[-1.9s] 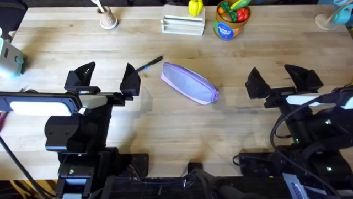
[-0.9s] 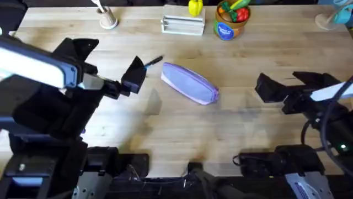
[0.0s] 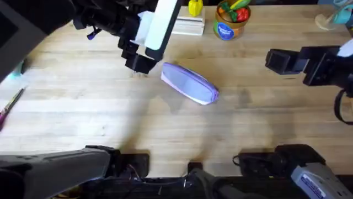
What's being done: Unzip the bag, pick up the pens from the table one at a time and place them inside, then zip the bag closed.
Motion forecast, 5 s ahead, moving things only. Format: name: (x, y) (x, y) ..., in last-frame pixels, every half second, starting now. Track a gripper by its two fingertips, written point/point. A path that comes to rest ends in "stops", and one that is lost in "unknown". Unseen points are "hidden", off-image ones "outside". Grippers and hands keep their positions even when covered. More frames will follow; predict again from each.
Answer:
robot's left gripper: (170, 31)/(160, 61) (177, 53)/(166, 77) (179, 59)/(168, 83) (178, 62)/(170, 79) (174, 70)/(174, 71) stops
robot's right gripper: (272, 53)/(306, 52) (272, 52)/(306, 53) (272, 51)/(306, 53) (272, 51)/(306, 53) (270, 59)/(301, 66) (230, 92)/(253, 90) (215, 97)/(235, 87) (205, 101)/(223, 90) (209, 96)/(216, 92) (211, 96)/(212, 95) (214, 96)/(214, 96)

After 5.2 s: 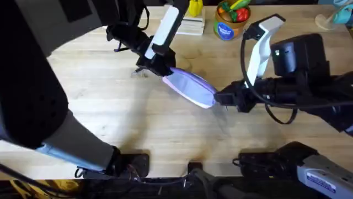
purple zippered pencil bag: (191, 87) (196, 89) (199, 87) (195, 77) (190, 66) (191, 70) (191, 74) stops
robot's right gripper: (215, 94)/(216, 94) (223, 92)/(223, 92) (229, 87)/(229, 87) (221, 60)/(221, 60) (200, 47)/(200, 47) (214, 54)/(237, 36) (238, 60)/(265, 49) (224, 70)/(247, 68) (208, 77)/(229, 80) (206, 73)/(221, 76) (216, 73)/(219, 73)

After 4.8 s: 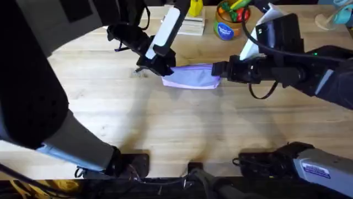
robot's left gripper: (176, 71)/(176, 71) (176, 71)/(176, 71) (175, 71)/(175, 71) (174, 71)/(174, 71) (174, 70)/(173, 70) (173, 69)/(173, 69) (174, 70)/(174, 70) (175, 67)/(172, 73) (176, 60)/(166, 83) (144, 38)/(140, 65) (141, 39)/(137, 67)
robot's right gripper: (214, 73)/(219, 74) (218, 73)/(218, 73) (222, 70)/(222, 70) (215, 66)/(215, 66) (189, 64)/(189, 64) (166, 64)/(166, 64) (173, 56)/(197, 52) (228, 21)/(259, 20) (217, 38)/(243, 31) (203, 52)/(224, 34) (202, 60)/(217, 38)

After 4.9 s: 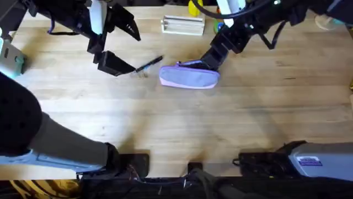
robot's left gripper: (141, 39)/(137, 67) (141, 39)/(137, 66) (141, 38)/(137, 66) (141, 38)/(137, 66) (141, 38)/(137, 66) (140, 39)/(137, 66) (141, 38)/(138, 64) (151, 43)/(155, 66) (144, 38)/(158, 55) (142, 53)/(157, 65) (141, 57)/(156, 69)
robot's right gripper: (205, 57)/(221, 34) (199, 55)/(199, 55) (194, 64)/(194, 64) (185, 73)/(185, 73) (182, 83)/(188, 64) (183, 77)/(190, 57) (199, 43)/(215, 17) outside outside stops

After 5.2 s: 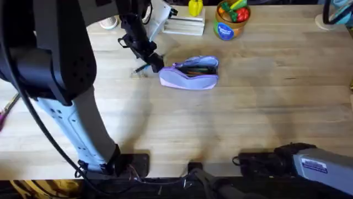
black and blue pen: (148, 65) (148, 65) (145, 63) (146, 54) (158, 28) (173, 44) (189, 60) (198, 70) stops
robot's left gripper: (141, 57)/(156, 69) (142, 57)/(156, 69) (148, 63)/(148, 63) (146, 54)/(146, 54) (163, 24)/(163, 24) (212, 41)/(212, 41) (198, 66)/(198, 66) (191, 67)/(194, 76) (189, 60)/(195, 79) (154, 40)/(165, 61) (145, 47)/(152, 67)
robot's right gripper: outside outside outside outside outside (263, 33)/(299, 30) (258, 28)/(293, 25) (255, 21)/(289, 19) (255, 21)/(289, 19) (253, 17)/(281, 25) (211, 38)/(234, 44)

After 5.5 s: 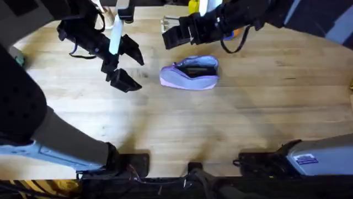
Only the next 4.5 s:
robot's left gripper: (145, 64)/(144, 85) (147, 64)/(145, 86) (147, 64)/(145, 86) (147, 65)/(145, 86) (147, 65)/(145, 86) (148, 64)/(146, 86) (157, 57)/(156, 79) (169, 56)/(168, 75) (172, 64)/(172, 64) (175, 64)/(175, 64)
robot's right gripper: (169, 44)/(192, 40) (162, 63)/(183, 57) (158, 70)/(176, 66) (164, 69)/(170, 67) (167, 70)/(168, 70) (166, 64)/(166, 64) (166, 55)/(166, 55) (166, 54)/(166, 54) (168, 55)/(168, 55) (195, 53)/(195, 53)

